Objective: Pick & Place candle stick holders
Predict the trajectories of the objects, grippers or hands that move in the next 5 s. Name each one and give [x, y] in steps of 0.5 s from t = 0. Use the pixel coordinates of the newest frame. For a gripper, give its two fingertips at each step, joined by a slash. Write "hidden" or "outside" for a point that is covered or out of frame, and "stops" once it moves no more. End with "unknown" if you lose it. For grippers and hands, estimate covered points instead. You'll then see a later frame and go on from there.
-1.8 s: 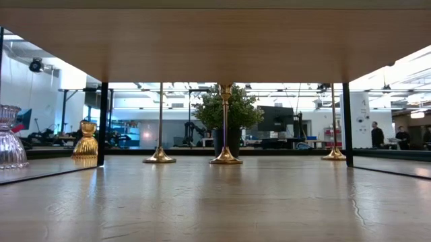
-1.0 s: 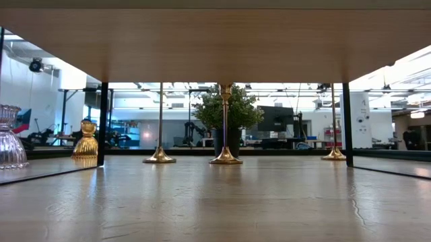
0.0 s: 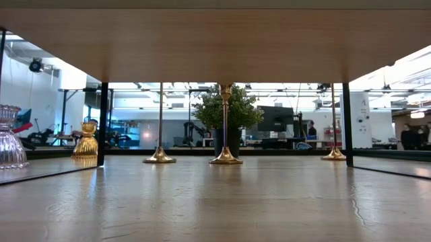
clear ribbed glass candle holder: [9, 138] [9, 138] [9, 138] [9, 138] [9, 138] [5, 125] [36, 35] hidden hidden hidden hidden
left gripper: outside outside outside [1, 113]/[7, 112] [2, 120]/[10, 118] [0, 101]/[3, 99] outside outside outside outside outside

